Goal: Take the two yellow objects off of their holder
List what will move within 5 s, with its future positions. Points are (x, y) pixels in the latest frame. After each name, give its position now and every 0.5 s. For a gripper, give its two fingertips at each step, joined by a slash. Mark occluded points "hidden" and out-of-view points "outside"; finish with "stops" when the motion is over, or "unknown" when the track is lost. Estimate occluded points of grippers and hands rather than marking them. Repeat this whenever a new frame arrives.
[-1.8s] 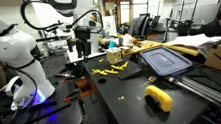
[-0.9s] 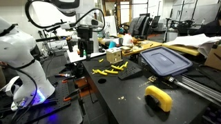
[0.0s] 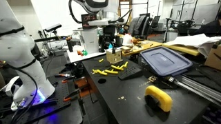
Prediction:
small yellow T-handle hex key: (126, 64) (126, 64) (126, 64) (126, 64) (126, 64) (126, 64) (126, 64) (127, 64) (128, 59) (127, 53) (118, 51)
gripper: (113, 53)/(103, 51) (130, 52)/(118, 50) (133, 54)/(121, 51) (132, 59)/(121, 56) (132, 63)/(121, 60) (132, 64)/(122, 61) (132, 66)/(124, 64) (129, 66)/(127, 65) (131, 61)/(129, 61) (129, 54)/(127, 54) (121, 51)/(119, 50)

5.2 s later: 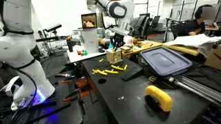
small yellow T-handle hex key: (114, 50) (105, 53) (99, 55) (100, 56) (105, 58) (107, 59) (105, 62) (105, 66) stops
gripper: (116, 51)/(114, 50) (106, 54)/(104, 53) (100, 56)/(99, 55) (99, 57)/(98, 56) (107, 59)/(106, 58) (108, 60)/(108, 59) (106, 62)/(105, 60) (110, 64)/(106, 59) (116, 62)/(110, 57) (123, 59)/(115, 56) (131, 58)/(121, 57)

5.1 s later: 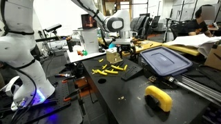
yellow T-handle hex key: (125, 68) (125, 68) (125, 68) (125, 68) (125, 68) (125, 68) (125, 68) (126, 68) (127, 66) (126, 61) (118, 57)
gripper: (132, 58)/(122, 58) (134, 62)/(123, 61) (131, 65)/(121, 64) (130, 67)/(119, 66) (130, 70)/(120, 68) (131, 69)/(120, 68) (129, 71)/(122, 70) (128, 71)/(126, 71) (129, 68)/(128, 68) (128, 64)/(127, 64) (119, 60)/(118, 60)

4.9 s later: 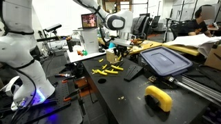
yellow T-handle hex key: (119, 58) (111, 56) (106, 59) (101, 60) (99, 62) (99, 64) (99, 67) stops
gripper: (121, 61)/(120, 60) (111, 59)/(110, 58) (107, 62)/(106, 61) (100, 62)/(100, 61) (98, 64)/(97, 63) (102, 68)/(100, 64) (113, 64)/(105, 60) (122, 54)/(113, 54) (125, 48)/(116, 48) (120, 44)/(112, 43) (118, 42)/(111, 40)

